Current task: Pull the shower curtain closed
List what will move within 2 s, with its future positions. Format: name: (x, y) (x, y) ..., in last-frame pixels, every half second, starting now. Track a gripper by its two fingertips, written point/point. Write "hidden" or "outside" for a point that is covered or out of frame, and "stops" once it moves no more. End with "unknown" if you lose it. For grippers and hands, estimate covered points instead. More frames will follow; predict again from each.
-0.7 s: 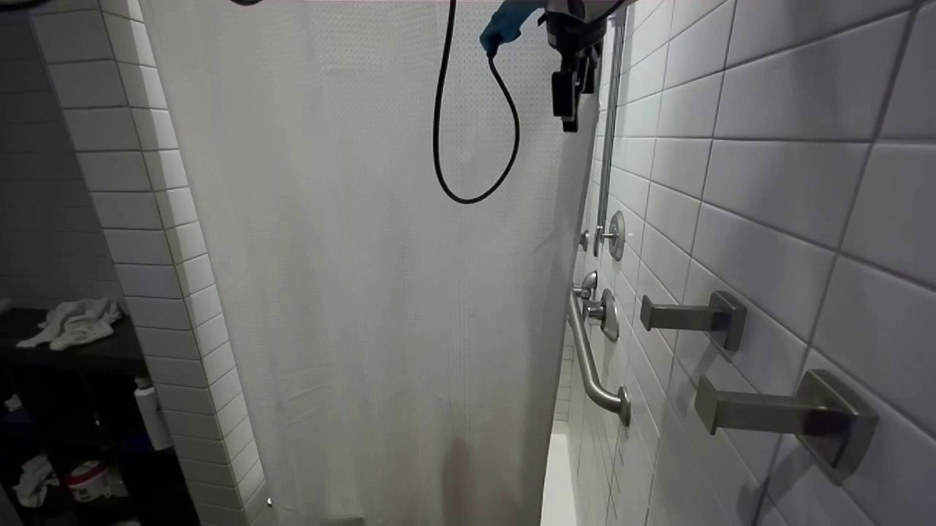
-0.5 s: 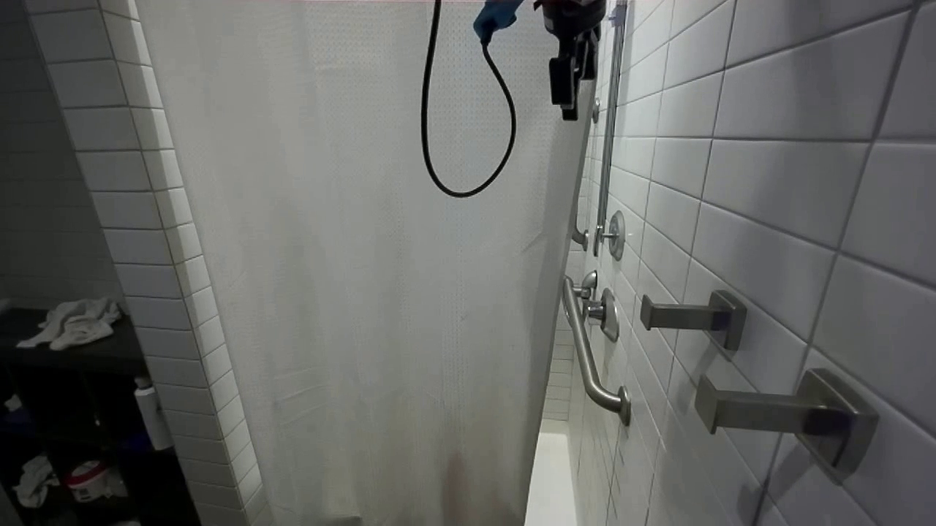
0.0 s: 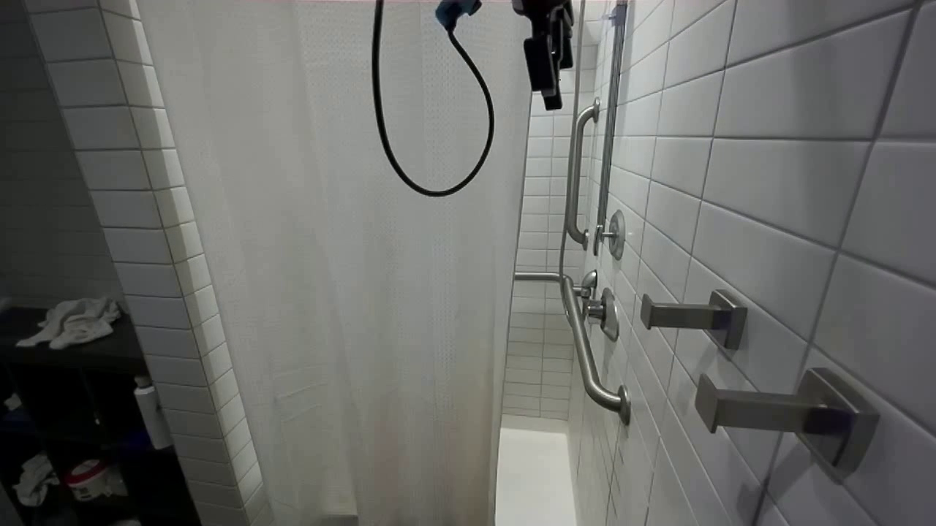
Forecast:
gripper: (554, 111)/(565, 72) (477, 100)/(479, 70) (357, 114)/(355, 93) (321, 117)/(318, 96) (323, 117)/(320, 96)

